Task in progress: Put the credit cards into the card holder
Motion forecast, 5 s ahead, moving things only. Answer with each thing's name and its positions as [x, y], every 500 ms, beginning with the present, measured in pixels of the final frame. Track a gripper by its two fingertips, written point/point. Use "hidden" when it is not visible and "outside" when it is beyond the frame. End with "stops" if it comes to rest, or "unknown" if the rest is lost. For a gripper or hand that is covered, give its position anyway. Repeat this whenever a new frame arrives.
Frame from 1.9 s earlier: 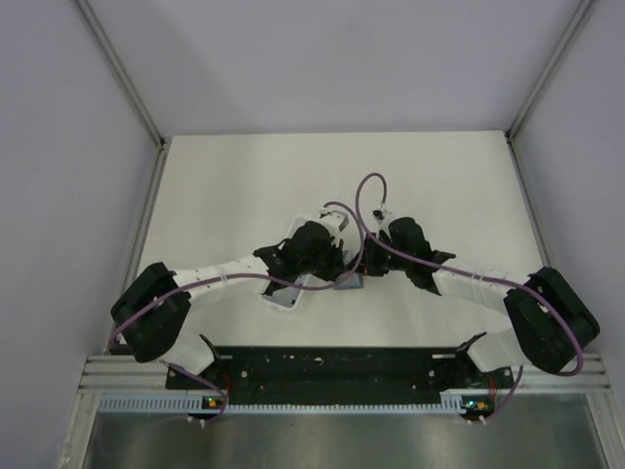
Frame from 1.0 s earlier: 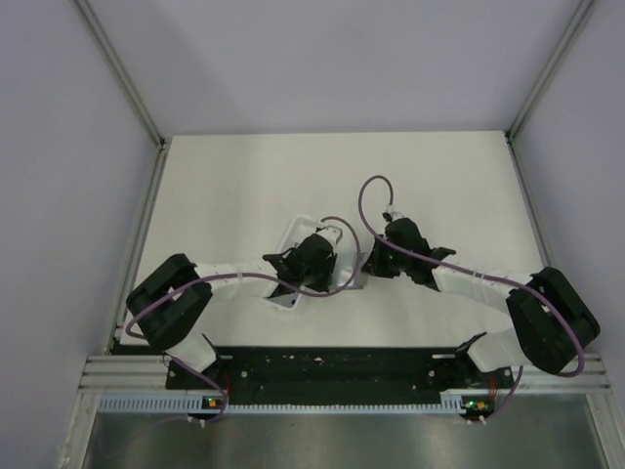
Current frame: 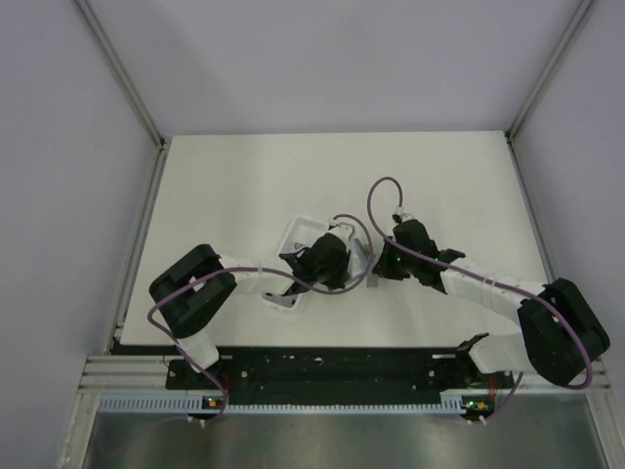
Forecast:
grey card holder with blue sleeves: [356, 268] [355, 270] [353, 265] [353, 266] [353, 267] [353, 269] [357, 280] [357, 284] stops
silver credit card: [374, 273] [371, 273] [371, 258] [372, 258] [374, 262] [378, 264] [387, 269] [383, 278] [378, 283] [376, 282] [381, 280]
robot's left gripper: [346, 278]/[346, 278] [344, 276]/[344, 276] [338, 274]/[338, 274] [337, 269]/[337, 269] [340, 257]/[340, 257] [344, 265]/[344, 265] [352, 279]/[352, 279] stops
robot's right gripper: [374, 270]/[374, 270] [370, 273]/[370, 273] [367, 247]/[367, 247] [369, 252]/[369, 252] [371, 255]/[371, 255] [375, 261]/[375, 261] [385, 273]/[385, 273] [382, 271]/[382, 271] [380, 286]/[380, 286] [374, 283]/[374, 283] [379, 281]/[379, 281]

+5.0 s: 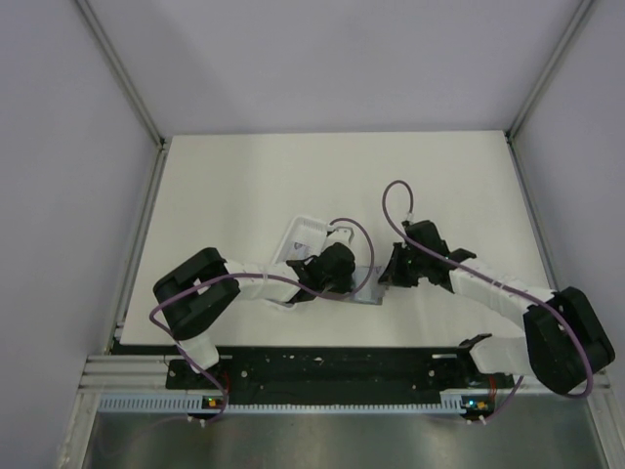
silver credit card: [382, 280] [387, 283] [385, 283] [385, 283] [385, 283] [384, 283] [385, 283] [389, 281] [388, 268] [378, 273] [376, 271]
robot's left gripper: [351, 282]/[351, 282] [351, 282]/[351, 282] [349, 284]/[349, 284] [372, 285]/[372, 285] [369, 288]/[369, 288] [357, 282]/[357, 282] [353, 283]/[353, 283] stops
robot's right gripper: [380, 281]/[380, 281] [388, 284]/[388, 284] [386, 284]/[386, 284] [384, 282]/[384, 282] [384, 283]/[384, 283] [385, 282]/[385, 282] [385, 282]/[385, 282] [393, 281]/[393, 281] [387, 269]/[387, 269] [375, 269]/[375, 269] [374, 269]/[374, 269]

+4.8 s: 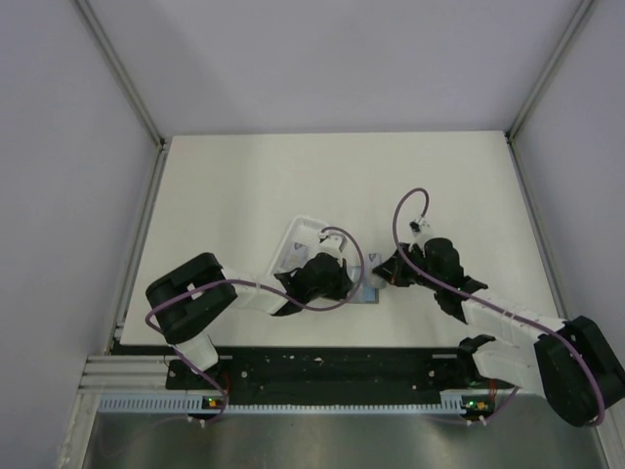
silver credit card: [376, 271] [375, 272] [374, 271] [372, 270] [366, 272] [355, 275] [342, 283] [343, 283] [349, 282] [356, 284] [355, 280]
robot's left gripper: [351, 285]/[351, 285] [351, 285]/[351, 285] [351, 285]/[351, 285] [352, 284]/[352, 284] [348, 286]/[348, 286] [344, 274]/[344, 274] [330, 272]/[330, 272] [330, 287]/[330, 287] [331, 284]/[331, 284] [329, 285]/[329, 285] [326, 287]/[326, 287]
robot's right gripper: [374, 269]/[374, 269] [374, 270]/[374, 270] [375, 269]/[375, 269] [369, 269]/[369, 269] [365, 269]/[365, 269] [354, 275]/[354, 275] [341, 280]/[341, 280] [339, 285]/[339, 285] [355, 284]/[355, 284] [358, 288]/[358, 288] [362, 293]/[362, 293]

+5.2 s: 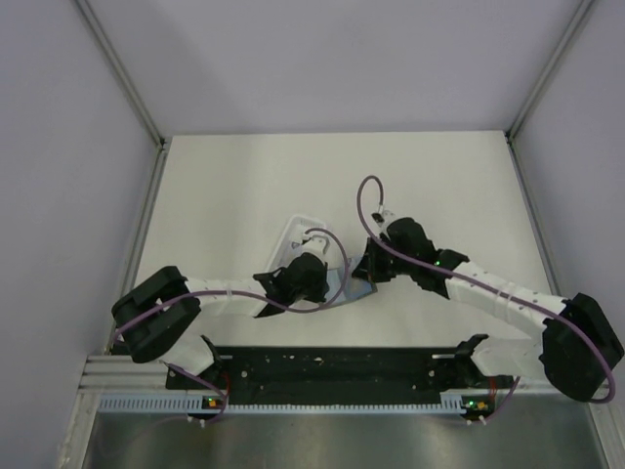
silver credit card: [353, 276] [353, 278] [353, 277] [353, 278] [354, 278] [362, 280] [368, 278] [358, 277] stops
robot's right gripper: [353, 274]/[353, 274] [349, 278]/[349, 278] [352, 282]/[352, 282] [353, 282]/[353, 282] [352, 281]/[352, 281] [362, 282]/[362, 282] [366, 278]/[366, 278] [358, 275]/[358, 275] [361, 275]/[361, 275] [359, 278]/[359, 278] [357, 279]/[357, 279]

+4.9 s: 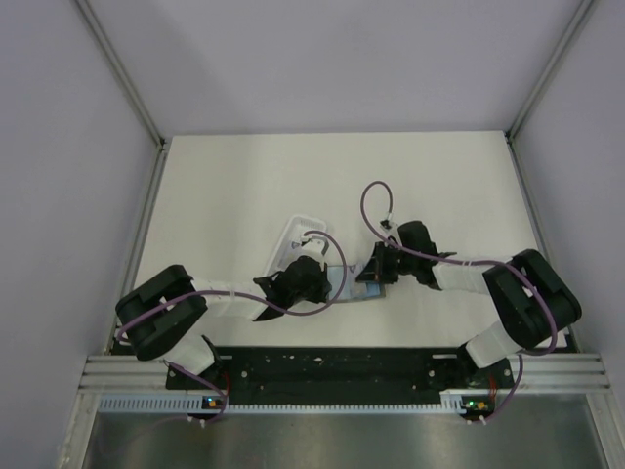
silver credit card: [357, 280] [356, 281] [355, 280] [356, 279] [356, 278] [356, 277] [354, 278] [350, 281] [347, 283] [345, 284] [339, 284]
robot's right gripper: [357, 279]/[357, 279] [355, 280]/[355, 280] [353, 279]/[353, 279] [355, 276]/[355, 276] [356, 276]/[356, 276] [353, 275]/[353, 275] [348, 277]/[348, 277] [343, 281]/[343, 281] [344, 281]/[351, 282] [351, 281]/[354, 281] [343, 283]/[345, 283]

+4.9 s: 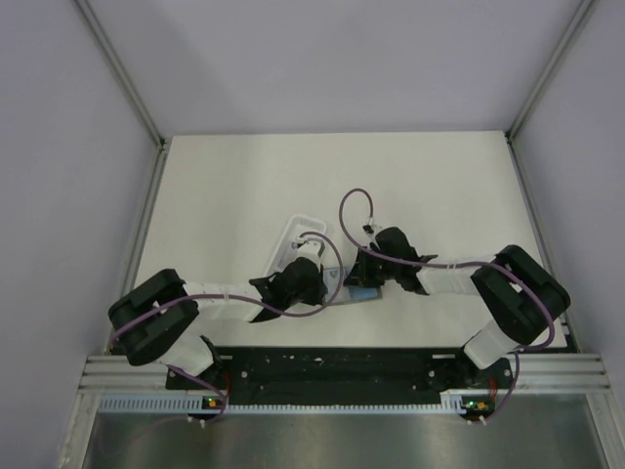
robot's right gripper: [344, 283]/[345, 283] [341, 283]/[347, 283] [351, 283]/[356, 283] [349, 281]/[354, 280] [342, 289]/[343, 289] [340, 287]/[340, 287] [340, 287]/[340, 287] [340, 287]/[341, 287] [353, 279]/[353, 279] stops

